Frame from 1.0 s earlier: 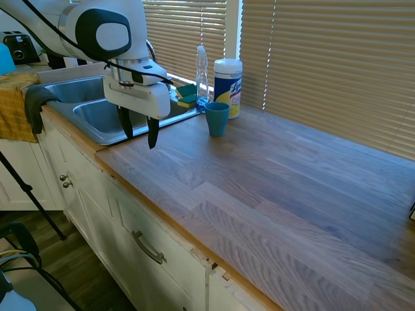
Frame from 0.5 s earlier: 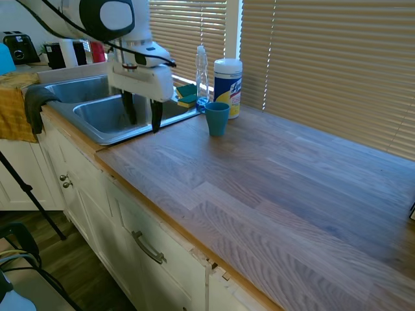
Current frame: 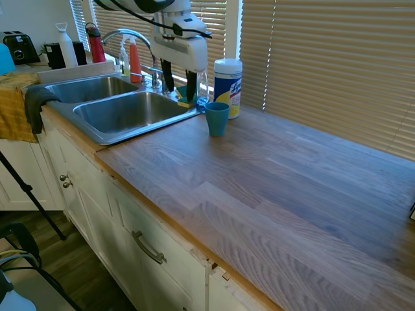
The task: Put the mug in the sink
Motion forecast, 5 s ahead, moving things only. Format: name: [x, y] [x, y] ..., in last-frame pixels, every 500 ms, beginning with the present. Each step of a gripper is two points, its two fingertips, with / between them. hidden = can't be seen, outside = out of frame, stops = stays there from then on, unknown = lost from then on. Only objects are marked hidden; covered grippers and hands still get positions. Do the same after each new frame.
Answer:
teal mug: [217, 119] [217, 119] [217, 119] [217, 119] [216, 118] [209, 113] [175, 90] [143, 69] [135, 81] [139, 108] [143, 124]
gripper: [192, 99]/[175, 90] [215, 104]/[203, 94] [227, 117]/[217, 107] [226, 125]/[217, 115] [223, 124]/[218, 118] [223, 124]/[221, 122] [208, 103]/[208, 103] [158, 72]/[158, 72] [144, 85]/[144, 85] [147, 114]/[147, 114] [152, 128]/[152, 128]

